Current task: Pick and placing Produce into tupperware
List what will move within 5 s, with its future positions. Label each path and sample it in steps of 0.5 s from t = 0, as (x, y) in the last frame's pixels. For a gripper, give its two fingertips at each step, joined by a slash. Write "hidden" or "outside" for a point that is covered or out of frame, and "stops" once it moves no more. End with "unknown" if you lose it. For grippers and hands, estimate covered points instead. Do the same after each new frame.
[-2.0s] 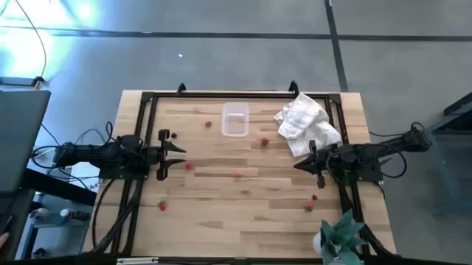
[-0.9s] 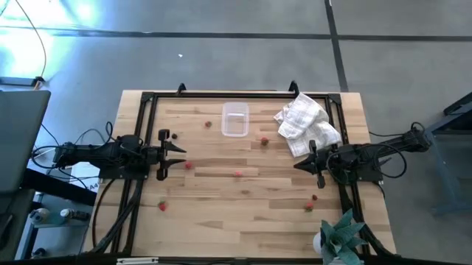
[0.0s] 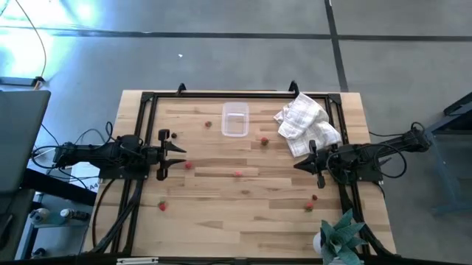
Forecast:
robot's left gripper: (187, 154)/(186, 161) (187, 154)/(186, 161) (177, 141)/(177, 149) (136, 123)/(138, 132) (140, 122)/(142, 131) (135, 112)/(138, 121) (175, 105)/(179, 112) (192, 110)/(194, 117) stops
robot's right gripper: (294, 167)/(294, 166) (294, 167)/(294, 166) (302, 156)/(302, 156) (349, 131)/(349, 131) (341, 117)/(341, 117) (335, 112)/(335, 112) (334, 98)/(334, 98) (314, 112)/(317, 108) (300, 143)/(303, 141) (318, 168)/(323, 167) (312, 184)/(316, 183)

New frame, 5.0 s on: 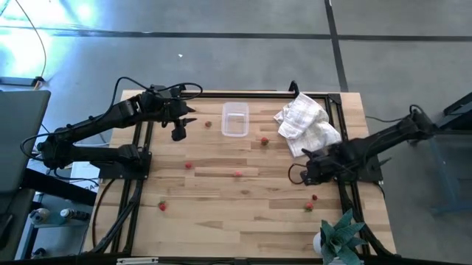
robot's right gripper: (312, 184)/(316, 183) (312, 193)/(317, 193) (314, 196)/(319, 195) (312, 199)/(317, 198) (312, 199)/(317, 198) (313, 199)/(317, 198) (302, 191)/(305, 190) (278, 156)/(281, 155) (257, 101)/(259, 99) (237, 104)/(238, 102) (233, 123)/(234, 120)

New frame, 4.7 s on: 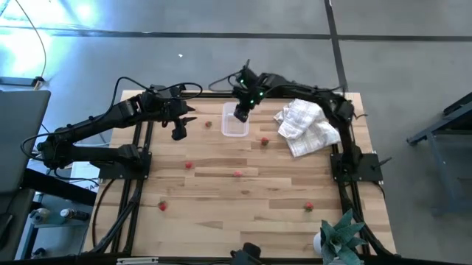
clear plastic container: (235, 119) (236, 120) (237, 121) (238, 123) (239, 130) (240, 137) stops
robot's right gripper: (235, 114)/(236, 112) (234, 123)/(235, 121) (239, 130)/(240, 127) (237, 142)/(237, 138) (242, 152)/(242, 148) (241, 153)/(241, 150) (240, 153)/(240, 148) (241, 152)/(241, 147) (240, 147)/(240, 142) (253, 144)/(254, 139) (272, 145)/(276, 140)

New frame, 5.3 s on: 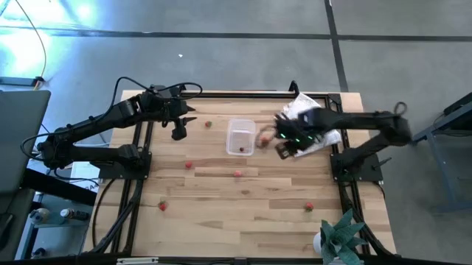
robot's right gripper: (294, 153)/(300, 151) (309, 179)/(316, 179) (307, 195)/(313, 196) (311, 199)/(318, 200) (306, 205)/(312, 206) (312, 206)/(319, 207) (308, 205)/(319, 207) (305, 208)/(316, 210) (304, 209)/(315, 210) stops

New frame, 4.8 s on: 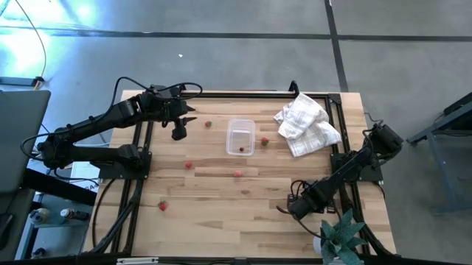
robot's right gripper: (304, 207)/(312, 208) (304, 207)/(311, 208) (301, 203)/(308, 204) (277, 173)/(284, 173) (254, 120)/(260, 116) (242, 116)/(247, 113) (236, 136)/(240, 132) (237, 138)/(241, 134) (237, 137)/(241, 133) (236, 138)/(241, 133) (235, 127)/(239, 122)

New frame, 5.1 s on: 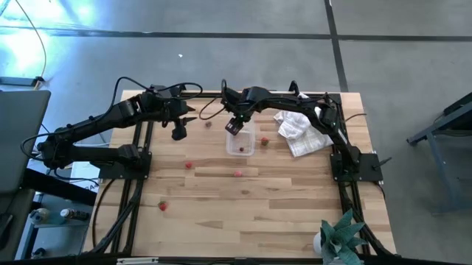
robot's right gripper: (236, 126)/(241, 120) (255, 120)/(260, 114) (260, 115)/(266, 110) (267, 132)/(275, 130) (267, 136)/(274, 136) (262, 138)/(270, 139) (261, 138)/(269, 139) (261, 140)/(269, 140) (261, 143)/(269, 142) stops

